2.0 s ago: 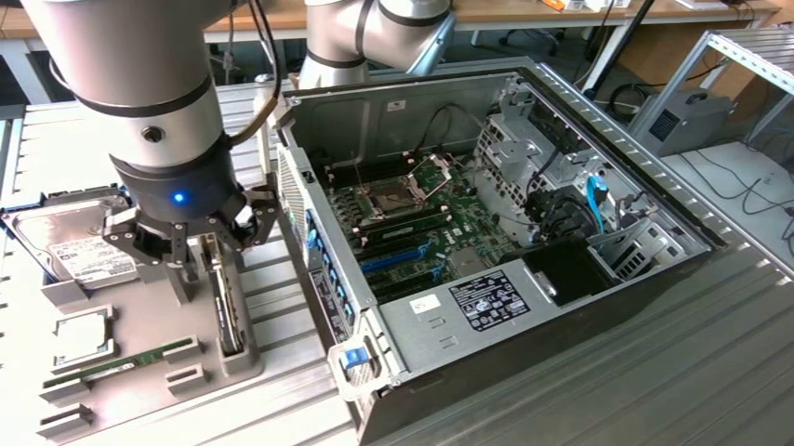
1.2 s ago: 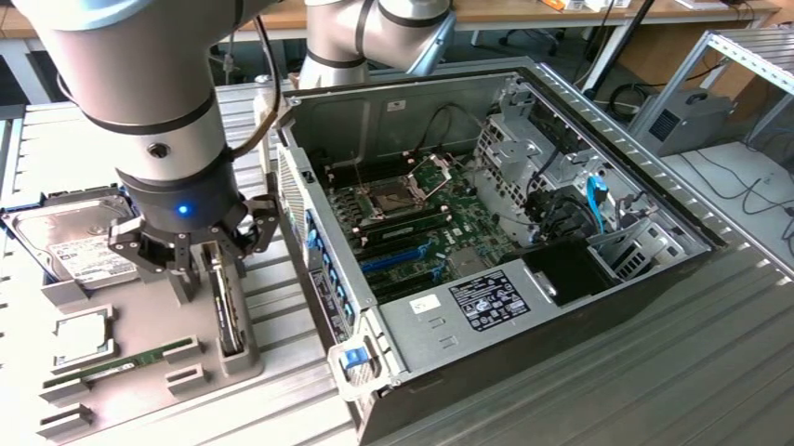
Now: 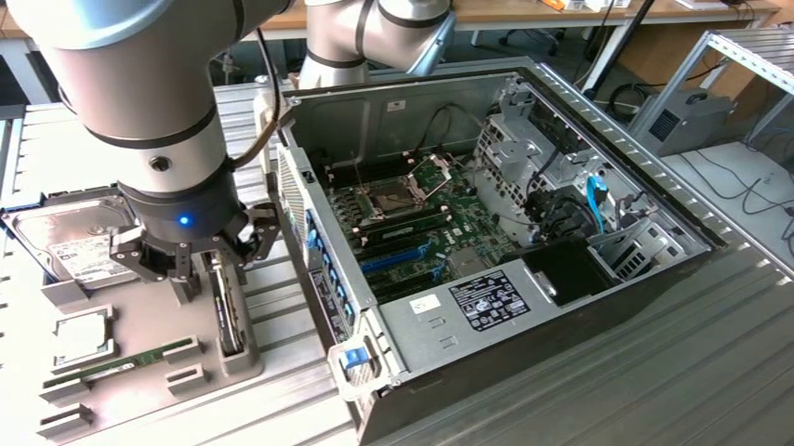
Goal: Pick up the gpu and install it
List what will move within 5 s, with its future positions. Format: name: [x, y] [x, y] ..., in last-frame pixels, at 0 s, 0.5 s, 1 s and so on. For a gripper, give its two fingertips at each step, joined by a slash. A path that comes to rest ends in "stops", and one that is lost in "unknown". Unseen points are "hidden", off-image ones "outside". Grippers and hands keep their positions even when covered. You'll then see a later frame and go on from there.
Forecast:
black two-finger gripper: [193, 292]/[243, 282] [195, 296]/[245, 286] [196, 298]/[246, 288] [196, 299]/[246, 289] [198, 302]/[246, 292] [198, 304]/[247, 294] [198, 306]/[246, 296] stops

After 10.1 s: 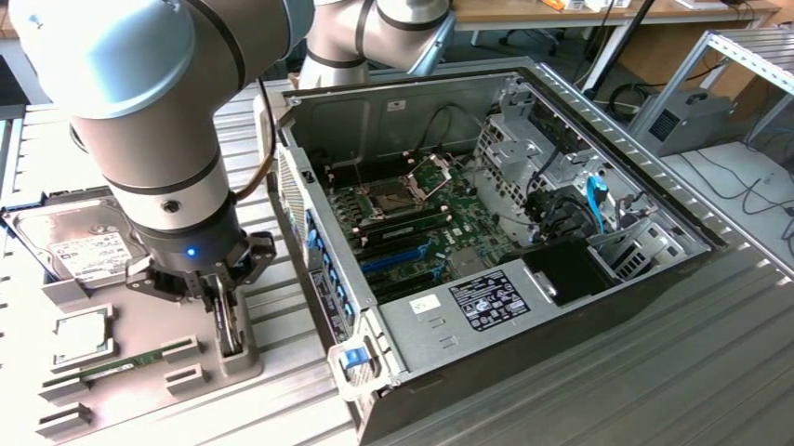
graphics card: [223, 299] [224, 299] [224, 298] [223, 297] [222, 295] [220, 291] [216, 285] [213, 279] [210, 273] [207, 266] [204, 258]
black two-finger gripper: [211, 310]/[232, 305] [212, 310]/[233, 305] [212, 309]/[233, 304] [211, 307]/[232, 302] [209, 303]/[231, 298] [207, 296]/[230, 292] [203, 288]/[227, 283] [200, 280]/[224, 275] [196, 272]/[221, 267] [193, 264]/[218, 259] [189, 257]/[215, 252]

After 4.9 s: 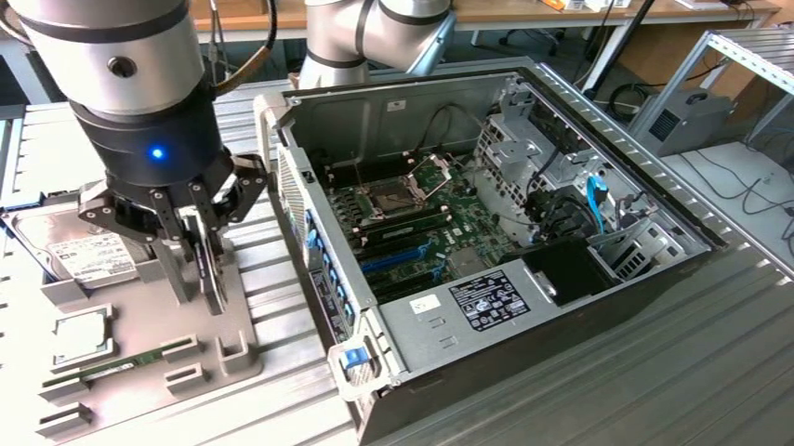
graphics card: [205, 260] [201, 250] [197, 241] [193, 230] [190, 219] [186, 209] [182, 198] [180, 191] [179, 187] [181, 186] [185, 183]
black two-finger gripper: [190, 259]/[216, 254] [186, 248]/[212, 242] [182, 238]/[209, 232] [177, 228]/[206, 222] [173, 218]/[203, 211] [169, 207]/[199, 201] [165, 198]/[196, 192] [163, 192]/[193, 186] [161, 188]/[192, 182] [164, 187]/[195, 181] [167, 186]/[198, 180]

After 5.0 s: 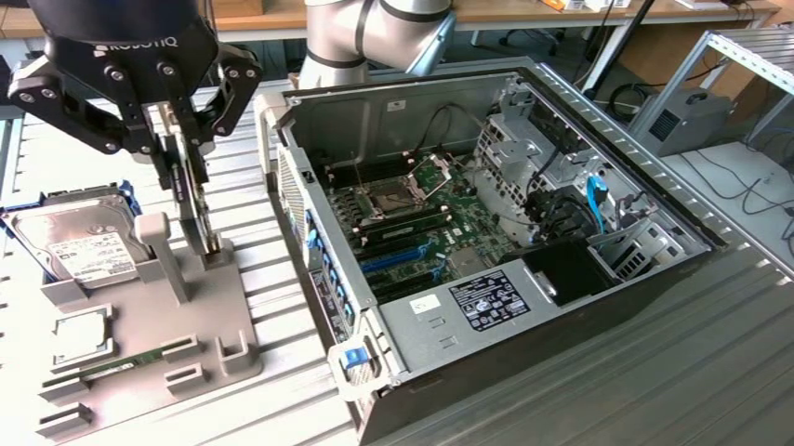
graphics card: [185, 183] [201, 178] [216, 173] [232, 168] [248, 163] [264, 157] [277, 154] [284, 151] [294, 149] [305, 146] [319, 143]
black two-finger gripper: [167, 186]/[198, 180] [184, 181]/[214, 176] [201, 177]/[229, 171] [217, 172]/[244, 167] [233, 168]/[260, 163] [249, 162]/[275, 157] [262, 159]/[288, 154] [270, 156]/[296, 151] [280, 153]/[305, 149] [292, 150]/[316, 146] [305, 146]/[329, 143]

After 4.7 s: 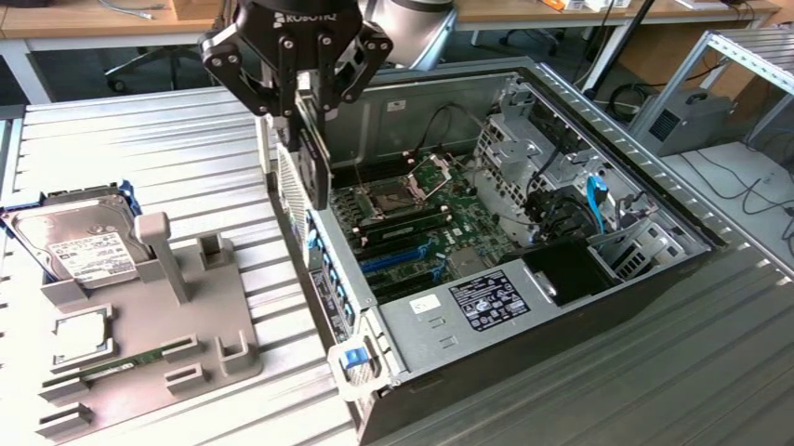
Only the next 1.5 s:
graphics card: [310, 145] [325, 142] [340, 139] [349, 138]
black two-finger gripper: [296, 149]/[320, 145] [311, 145]/[334, 141] [326, 141]/[349, 137] [335, 139]/[357, 135]

